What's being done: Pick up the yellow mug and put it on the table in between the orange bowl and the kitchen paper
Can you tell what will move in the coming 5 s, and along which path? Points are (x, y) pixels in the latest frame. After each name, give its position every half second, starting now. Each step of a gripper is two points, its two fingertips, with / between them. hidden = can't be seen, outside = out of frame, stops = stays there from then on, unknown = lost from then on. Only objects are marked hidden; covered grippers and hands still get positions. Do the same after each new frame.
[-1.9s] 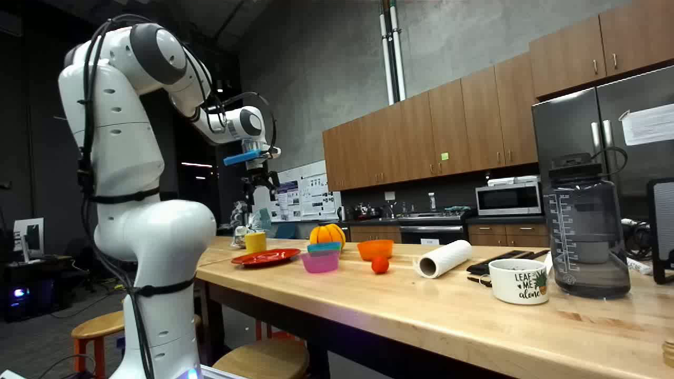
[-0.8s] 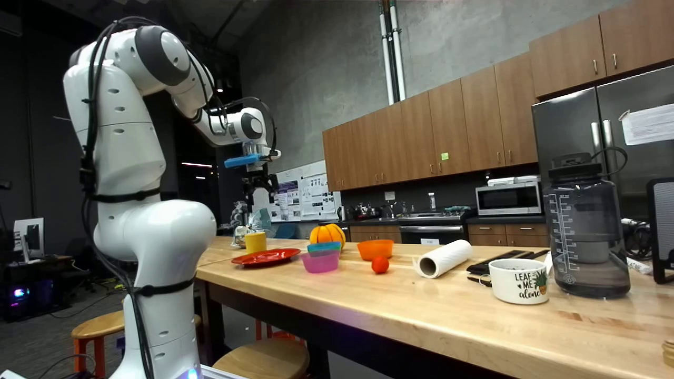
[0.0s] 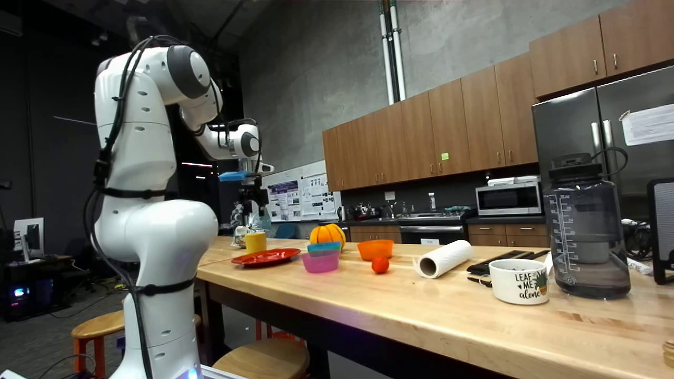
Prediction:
yellow mug: (256, 243) (256, 243) (256, 243) (256, 243) (256, 243) (256, 244) (258, 243) (260, 242) (266, 235) (272, 231) (280, 231)
gripper: (262, 216)/(247, 215) (258, 221)/(247, 220) (262, 227)/(252, 227) (268, 234)/(258, 235) (270, 240)/(261, 241) (267, 244)/(264, 244) (265, 243)/(264, 243) (267, 241)/(266, 241) (272, 233)/(271, 233) (277, 230)/(276, 230) (286, 232)/(285, 232)

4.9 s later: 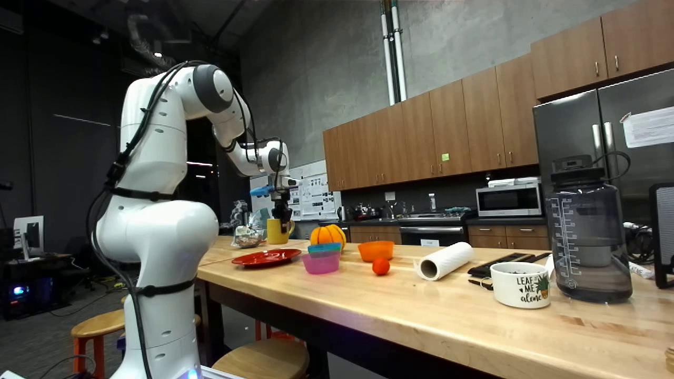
yellow mug: (278, 232) (287, 230) (296, 229) (306, 226) (318, 221) (331, 218) (342, 219) (355, 219) (367, 221) (380, 222) (388, 225)
gripper: (284, 231)/(283, 231) (292, 232)/(291, 232) (300, 231)/(299, 230) (310, 227)/(309, 227) (322, 222)/(321, 222) (335, 221)/(334, 221) (346, 222)/(345, 222) (359, 222)/(358, 221) (370, 223)/(369, 223) (386, 224)/(386, 224) (386, 226)/(385, 226)

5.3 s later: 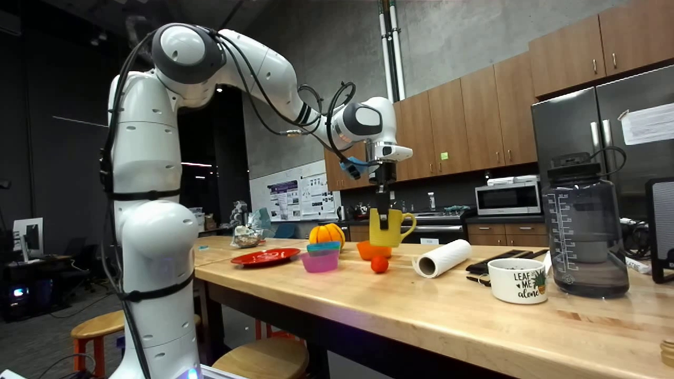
yellow mug: (389, 227) (397, 230) (406, 231) (414, 232) (419, 237) stops
gripper: (385, 230)/(385, 230) (389, 233)/(390, 233) (396, 233)/(397, 233) (402, 235)/(404, 235) (407, 239)/(409, 238) (408, 243)/(410, 243) (408, 238)/(413, 237) (403, 217)/(417, 213) (386, 184)/(396, 179) (367, 177)/(369, 174) (350, 184)/(342, 181)

